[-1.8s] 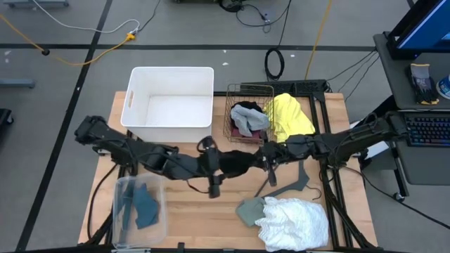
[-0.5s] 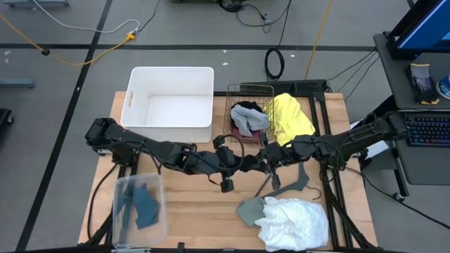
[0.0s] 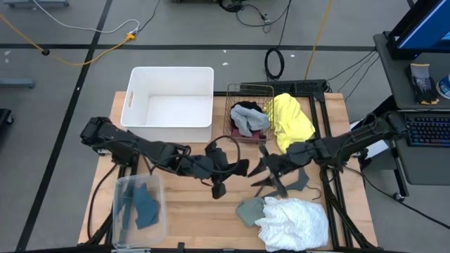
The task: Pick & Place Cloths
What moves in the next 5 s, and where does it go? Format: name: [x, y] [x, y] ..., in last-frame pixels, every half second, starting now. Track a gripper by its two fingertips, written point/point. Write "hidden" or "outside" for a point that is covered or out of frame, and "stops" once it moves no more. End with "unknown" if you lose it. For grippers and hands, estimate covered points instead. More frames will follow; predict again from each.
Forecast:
black sock: [238, 168] [210, 181] [178, 192] [156, 205] [151, 210] [152, 213] [154, 214] stops
robot's left gripper: [236, 170]/[236, 171] [206, 188]/[206, 188] [169, 208]/[169, 208] [144, 212]/[144, 212] [140, 210]/[140, 210] [147, 212]/[147, 212] [149, 211]/[150, 211] [146, 213]/[154, 215] [154, 205]/[160, 206] [179, 181]/[180, 184] [191, 164]/[192, 170]
robot's right gripper: [251, 185]/[248, 177] [259, 193]/[255, 183] [260, 193]/[256, 183] [260, 193]/[256, 183] [260, 193]/[256, 183] [260, 193]/[256, 183] [260, 193]/[256, 183] [260, 193]/[256, 183] [260, 194]/[256, 184] [265, 204]/[259, 194] [258, 205]/[253, 196]

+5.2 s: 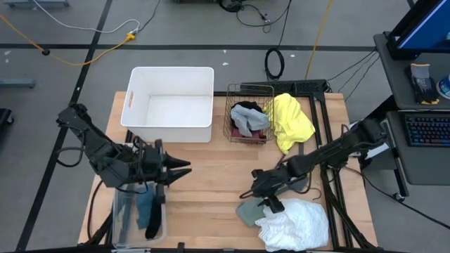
gray-green sock: [251, 211] [251, 211] [248, 209] [245, 206] [243, 202] [245, 188] [244, 186] [246, 179] [248, 172] [252, 167] [251, 160]
robot's left gripper: [192, 163]/[193, 169] [192, 164]/[193, 170] [192, 164]/[193, 170] [192, 163]/[193, 169] [199, 161]/[199, 166] [223, 172]/[222, 184] [242, 181]/[237, 195] [252, 182]/[247, 196] [254, 168]/[252, 181] [254, 164]/[252, 177] [254, 163]/[253, 176]
robot's right gripper: [257, 206]/[253, 197] [251, 208]/[246, 197] [253, 204]/[249, 197] [250, 204]/[250, 204] [247, 197]/[247, 197] [253, 181]/[253, 181] [251, 176]/[251, 176] [244, 173]/[244, 173] [242, 165]/[242, 165] [244, 155]/[244, 155] [245, 158]/[245, 158]

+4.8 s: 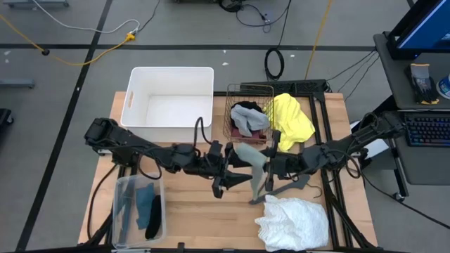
gray-green sock: [254, 165] [247, 152] [250, 159] [247, 166] [224, 180] [185, 186] [146, 192] [144, 199] [142, 206] stops
robot's left gripper: [254, 164]/[252, 176] [253, 155]/[254, 167] [253, 154]/[254, 164] [252, 167]/[252, 169] [226, 179]/[226, 179] [185, 199]/[185, 199] [142, 193]/[142, 193] [128, 203]/[129, 203] [137, 214]/[138, 214] [138, 210]/[141, 211] [132, 208]/[144, 212]
robot's right gripper: [245, 156]/[245, 156] [247, 161]/[247, 161] [248, 159]/[248, 159] [250, 162]/[250, 161] [255, 174]/[255, 168] stops

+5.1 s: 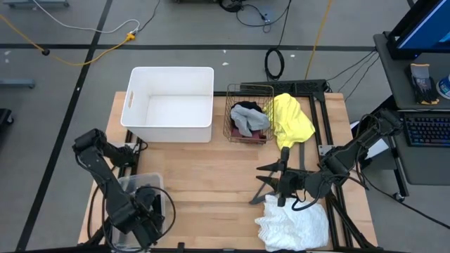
white cloth: [293, 224] [293, 224] [293, 224] [293, 224] [293, 224] [293, 224] [293, 224] [293, 224] [288, 222] [280, 213] [267, 187]
robot's left gripper: [130, 208]/[144, 214] [147, 196]/[158, 201] [180, 174]/[186, 180] [194, 164]/[194, 165] [198, 167]/[199, 168] [200, 168]/[201, 169] [200, 168]/[201, 168] [202, 163]/[202, 163] [206, 166]/[207, 167] [220, 168]/[222, 172] [238, 161]/[240, 176]
robot's right gripper: [256, 176]/[257, 169] [261, 175]/[261, 168] [270, 190]/[269, 183] [296, 207]/[294, 202] [304, 209]/[301, 201] [300, 214]/[295, 204] [293, 217]/[288, 207] [291, 216]/[288, 211] [292, 215]/[292, 213] [294, 207]/[293, 206] [287, 183]/[286, 181]

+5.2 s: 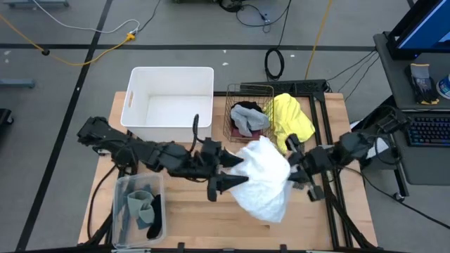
white cloth: [262, 179] [258, 183] [254, 168] [250, 153] [210, 91] [180, 66] [175, 84] [174, 103] [172, 108] [178, 109] [182, 108]
robot's left gripper: [247, 163]/[247, 179] [263, 170]/[261, 184] [263, 172]/[263, 176] [249, 146]/[249, 150] [205, 86]/[207, 91] [184, 61]/[189, 64] [180, 72]/[184, 75] [188, 93]/[191, 96] [179, 102]/[185, 105] [176, 103]/[189, 110] [184, 84]/[197, 91]
robot's right gripper: [276, 176]/[275, 174] [255, 173]/[254, 171] [257, 173]/[255, 167] [283, 186]/[277, 175] [292, 186]/[286, 176] [286, 177]/[282, 167] [285, 173]/[282, 163] [285, 173]/[282, 162] [285, 173]/[282, 162] [285, 172]/[282, 162] [283, 133]/[286, 125]

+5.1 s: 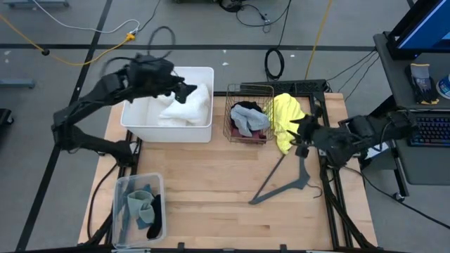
yellow cloth: [290, 122] [290, 122] [290, 122] [290, 122] [290, 122] [290, 123] [290, 123] [290, 120] [292, 108] [296, 85] [299, 70]
robot's left gripper: [185, 80]/[197, 87] [185, 69]/[193, 85] [187, 74]/[193, 92] [188, 75]/[193, 94] [188, 75]/[193, 94] [187, 74]/[193, 92] [187, 74]/[193, 92] [188, 75]/[193, 93] [192, 76]/[198, 94] [206, 83]/[214, 97] [235, 88]/[238, 97]
robot's right gripper: [286, 130]/[289, 123] [291, 124]/[295, 118] [294, 118]/[299, 113] [290, 119]/[296, 115] [289, 123]/[297, 117] [291, 129]/[299, 125] [293, 126]/[294, 125] [296, 119]/[297, 118] [301, 106]/[302, 106] [310, 84]/[311, 84] [317, 68]/[318, 67]

